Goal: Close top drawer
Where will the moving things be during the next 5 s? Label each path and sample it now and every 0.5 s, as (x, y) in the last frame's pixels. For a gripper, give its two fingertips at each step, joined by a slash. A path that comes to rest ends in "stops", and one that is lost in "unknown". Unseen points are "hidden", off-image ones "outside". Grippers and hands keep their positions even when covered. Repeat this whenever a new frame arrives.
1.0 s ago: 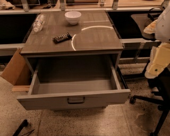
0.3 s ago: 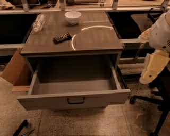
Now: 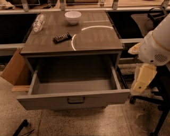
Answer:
gray drawer with black handle: (74, 83) (74, 83) (74, 83) (74, 83) (74, 83) (74, 83) (74, 82) (74, 80) (74, 79) (74, 78) (74, 75)
robot gripper with yellow fingers: (134, 93)/(129, 52) (125, 107)/(118, 67) (125, 109)/(118, 69) (122, 107)/(117, 86) (118, 103)/(117, 99) (118, 105)/(116, 102) (116, 103)/(114, 101) (113, 101)/(112, 98) (110, 98)/(109, 95) (108, 95)/(108, 92) (105, 88)/(104, 86)

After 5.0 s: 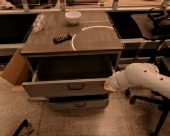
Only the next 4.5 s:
gray drawer with black handle: (74, 75) (74, 73) (74, 71) (74, 69) (74, 68) stops
robot gripper with yellow fingers: (105, 88)/(104, 86) (101, 84)/(101, 81) (99, 80)/(98, 78) (98, 77)/(98, 75) (99, 76)/(98, 73) (100, 77)/(100, 74) (100, 76)/(100, 74) (100, 75)/(100, 73) (101, 76)/(100, 73) (104, 78)/(103, 75)

